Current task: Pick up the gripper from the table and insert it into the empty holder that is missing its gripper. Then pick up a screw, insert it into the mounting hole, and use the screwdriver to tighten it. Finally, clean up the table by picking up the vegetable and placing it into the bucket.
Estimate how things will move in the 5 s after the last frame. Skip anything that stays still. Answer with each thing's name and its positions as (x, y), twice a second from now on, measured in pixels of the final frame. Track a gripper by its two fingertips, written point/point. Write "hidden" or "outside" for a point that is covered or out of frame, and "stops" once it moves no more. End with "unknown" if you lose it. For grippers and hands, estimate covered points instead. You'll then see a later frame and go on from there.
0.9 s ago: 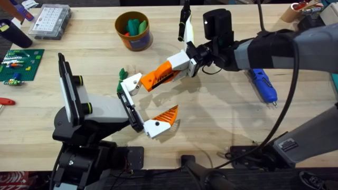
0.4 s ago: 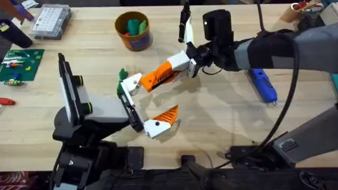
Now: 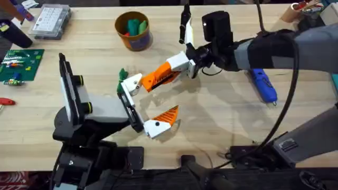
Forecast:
orange gripper finger: (156, 80) (153, 83) (149, 85) (148, 85) (147, 85) stops
robot's right gripper: (157, 78)/(157, 78) (152, 82)/(152, 82) (149, 84)/(149, 84) (143, 82)/(143, 82) (140, 80)/(144, 85) (138, 76)/(146, 86) (149, 73)/(156, 85) (161, 77)/(167, 87) (157, 74)/(161, 83) (157, 82)/(157, 83) (156, 82)/(156, 82)

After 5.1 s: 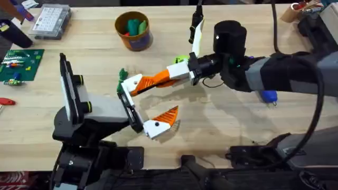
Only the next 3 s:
orange gripper finger: (145, 84) (142, 81) (141, 80) (138, 79) (137, 78) (138, 79) (142, 82)
robot's left gripper: (162, 83)/(178, 108) (159, 80)/(176, 104) (158, 79)/(175, 102) (155, 77)/(174, 99) (153, 76)/(172, 97) (155, 77)/(174, 99) (159, 80)/(176, 103)
robot's right gripper: (155, 81)/(155, 81) (150, 77)/(150, 77) (149, 77)/(149, 77) (145, 75)/(145, 75) (143, 74)/(143, 74) (141, 75)/(143, 77) (137, 79)/(142, 84)

